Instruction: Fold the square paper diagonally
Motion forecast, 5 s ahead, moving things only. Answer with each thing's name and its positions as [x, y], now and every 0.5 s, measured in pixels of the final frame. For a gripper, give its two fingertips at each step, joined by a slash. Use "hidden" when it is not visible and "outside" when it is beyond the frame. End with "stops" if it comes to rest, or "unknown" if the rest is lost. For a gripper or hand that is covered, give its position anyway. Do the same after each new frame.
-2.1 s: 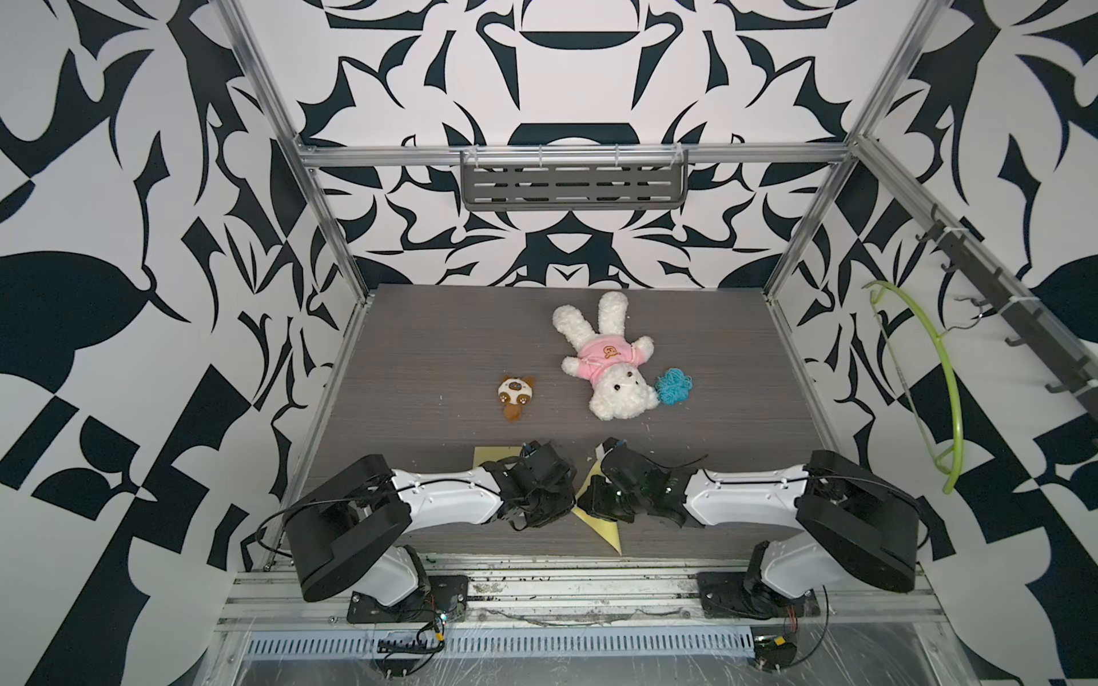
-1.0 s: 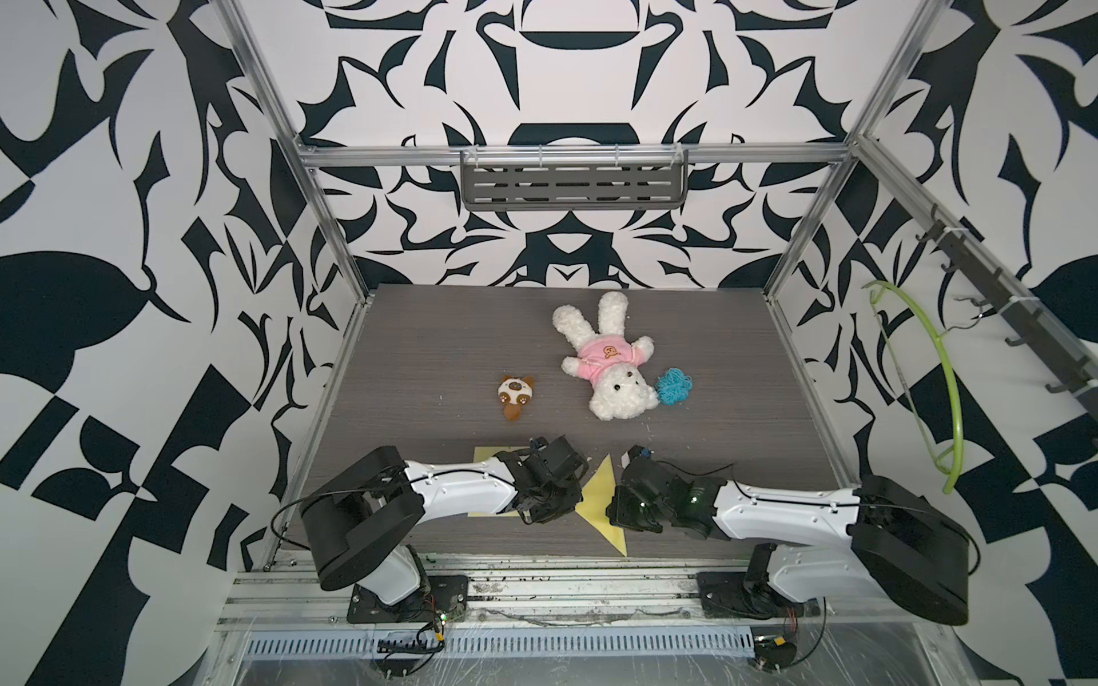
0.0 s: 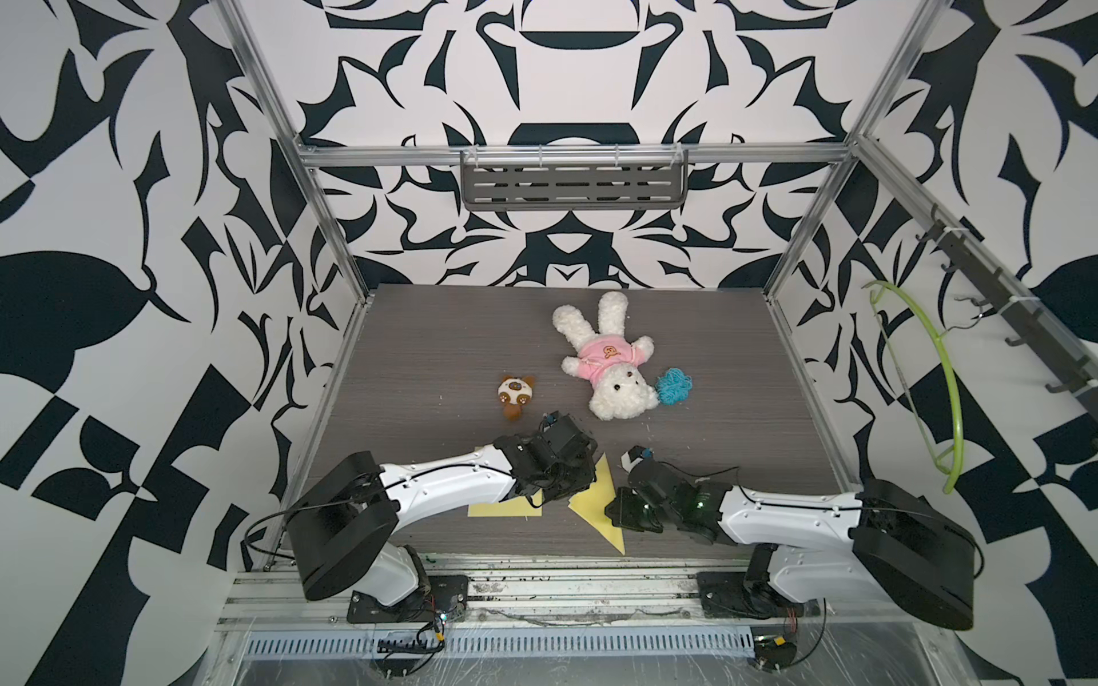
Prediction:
right gripper: [606, 508]/[607, 513] [606, 508]/[607, 513] [618, 514]/[619, 520] [628, 521]/[630, 527] [617, 513]/[618, 518] [614, 521]/[616, 526] [616, 529]/[617, 534] [619, 537]/[620, 542] [623, 544]/[625, 549] [630, 547]/[632, 552] [622, 545]/[623, 550]

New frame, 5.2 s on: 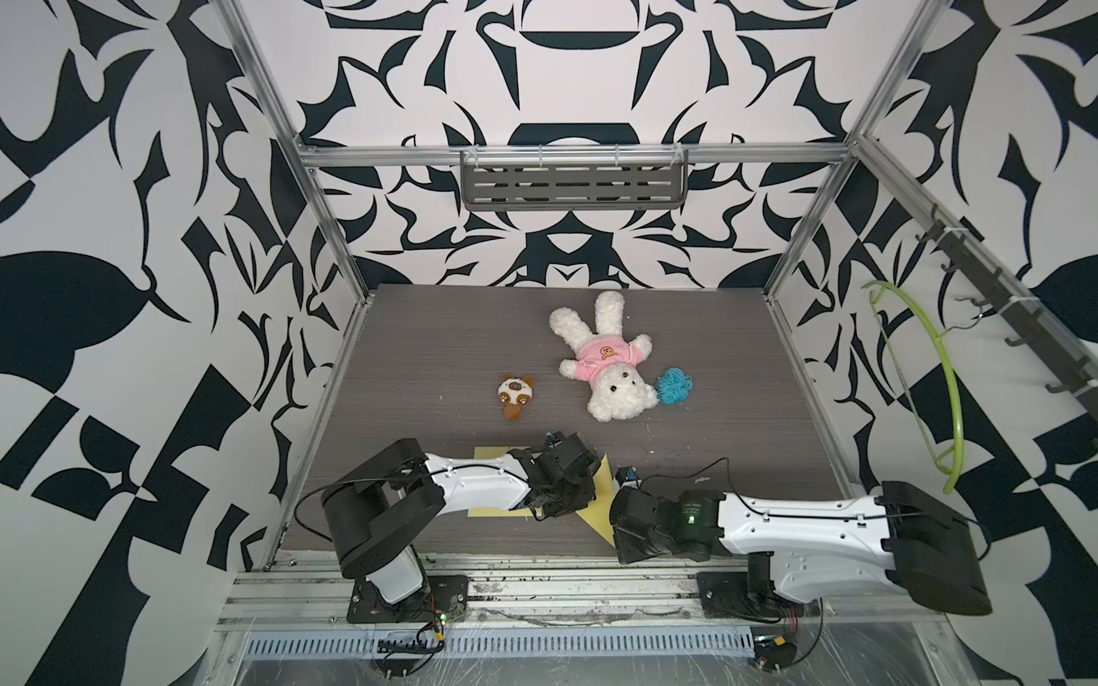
right gripper: [616, 544]/[618, 549] [616, 551]/[618, 556] [619, 540]/[621, 545] [611, 498]/[612, 503] [613, 499]/[614, 504] [623, 497]/[625, 502] [612, 486]/[614, 491] [611, 486]/[613, 492] [614, 480]/[616, 485] stops

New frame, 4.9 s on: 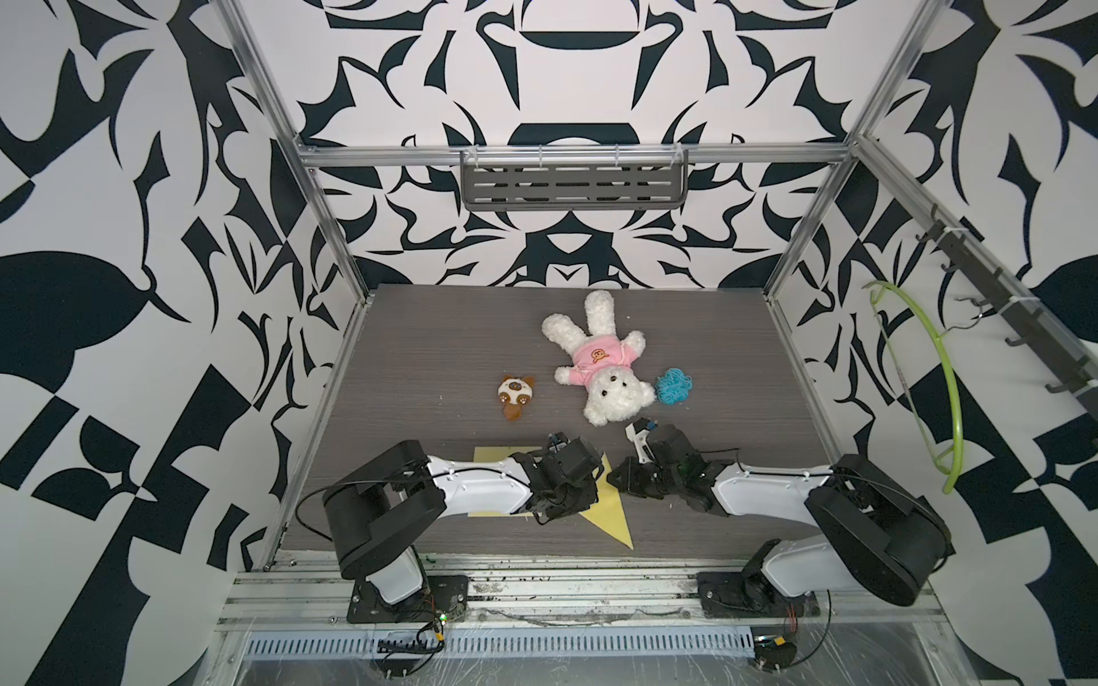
right gripper: [607, 477]/[609, 482] [623, 461]/[624, 466] [606, 463]/[607, 468] [602, 465]/[604, 470] [604, 451]/[606, 456] [611, 439]/[612, 444] [604, 443]/[606, 448] [598, 447]/[600, 452] [597, 448]/[599, 453] [594, 441]/[595, 446] [604, 422]/[606, 427]

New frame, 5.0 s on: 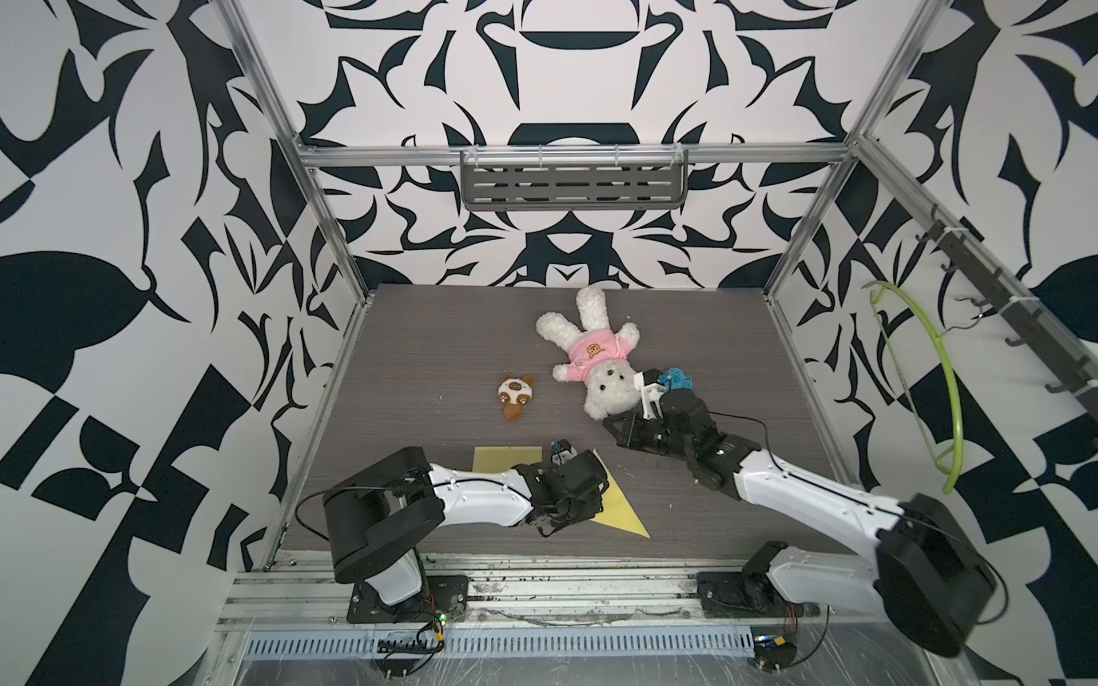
right gripper: [604, 422]/[606, 427] [621, 499]/[623, 504] [630, 506]/[631, 511] [626, 506]/[628, 511] [634, 517]/[636, 523] [643, 527]/[645, 532] [646, 530]/[647, 536] [644, 531]/[646, 536] [632, 514]/[634, 520] [608, 481]/[609, 486] [600, 485]/[602, 490]

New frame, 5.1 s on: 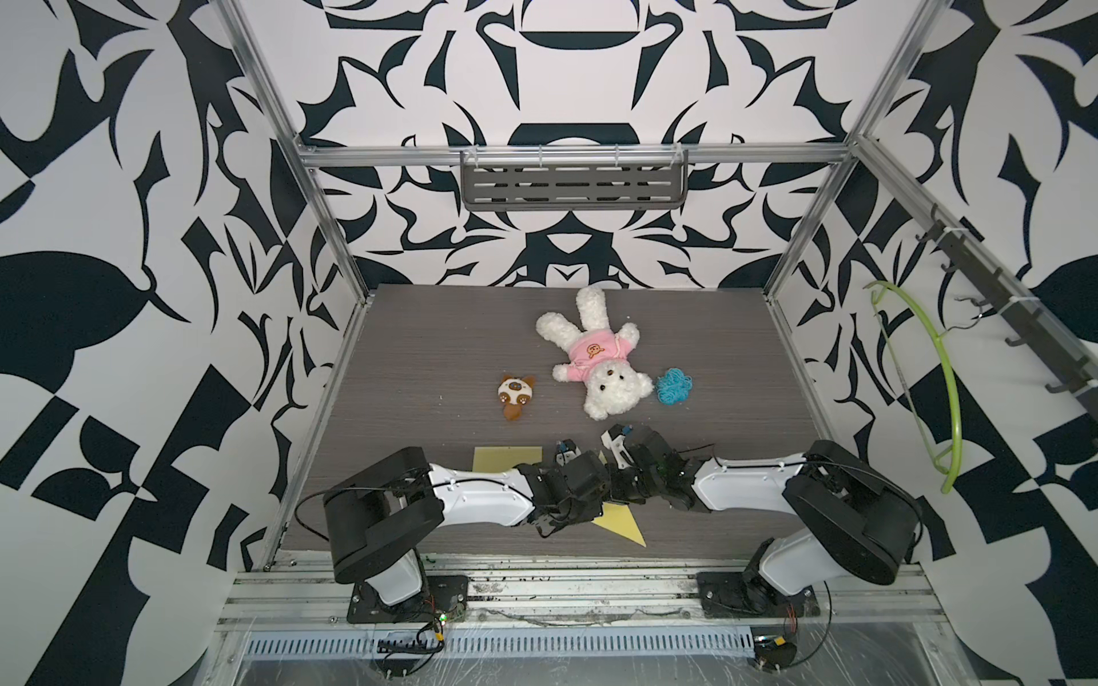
folded yellow paper triangle: [612, 502] [614, 504] [626, 494] [675, 457] [690, 448] stops
yellow square paper: [506, 482] [506, 482] [506, 482] [506, 482] [506, 482] [506, 482] [506, 482] [523, 482] [563, 487] [585, 492] [585, 492]
left gripper: [597, 506]/[594, 513] [585, 513]/[582, 520] [563, 511]/[559, 518] [547, 508]/[543, 514] [529, 493]/[525, 500] [501, 478]/[506, 483] [503, 476]/[508, 481] [522, 479]/[526, 485] [561, 486]/[563, 491] [570, 463]/[571, 469] [562, 444]/[564, 450]
right gripper: [599, 485]/[600, 490] [595, 484]/[597, 489] [609, 470]/[611, 475] [665, 433]/[666, 438] [684, 413]/[685, 418] [699, 399]/[701, 405] [688, 454]/[690, 459] [673, 468]/[675, 474] [670, 478]/[672, 485] [655, 492]/[660, 503] [631, 503]/[639, 517]

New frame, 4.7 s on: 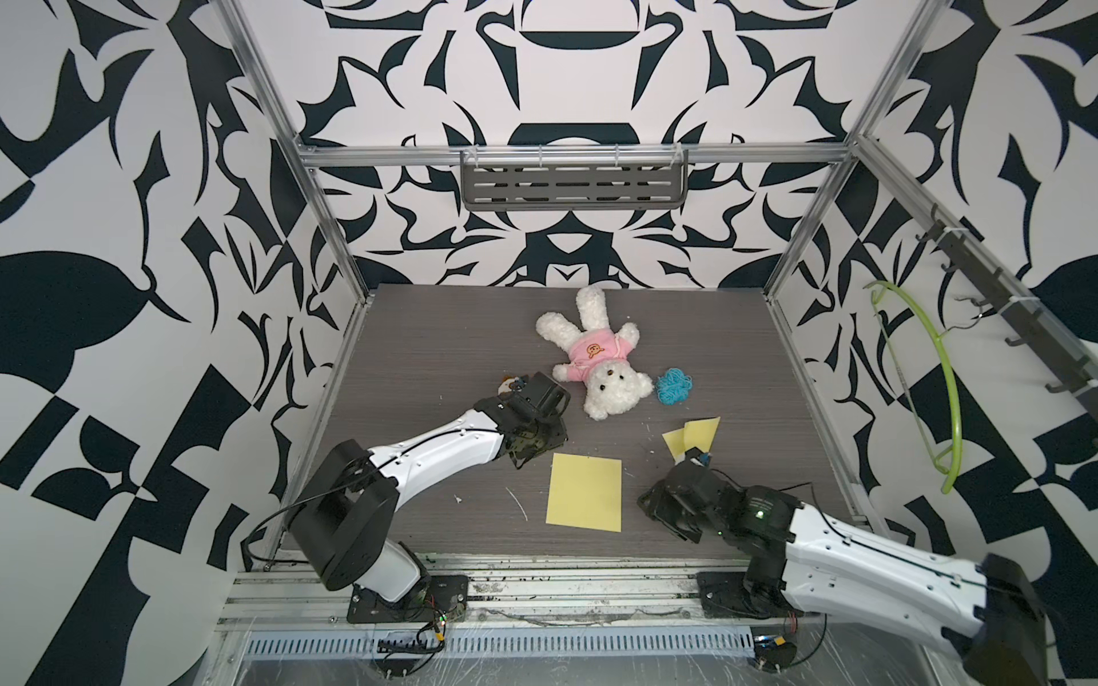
yellow square paper: [585, 492] [585, 492] [585, 492] [586, 492] [587, 491] [587, 489] [585, 482] [580, 475] [580, 471] [585, 478] [588, 484]
left gripper: [559, 439]/[561, 446] [564, 449]/[566, 454] [569, 457]/[570, 462] [571, 461]/[573, 466] stops
right gripper: [642, 499]/[648, 513] [623, 507]/[631, 521] [606, 513]/[616, 528] [600, 513]/[611, 527] [599, 514]/[608, 525] [597, 513]/[603, 521] [600, 502]/[604, 507] [591, 480]/[593, 485] [590, 472]/[593, 477] [590, 468]/[602, 487] [590, 465]/[609, 494]

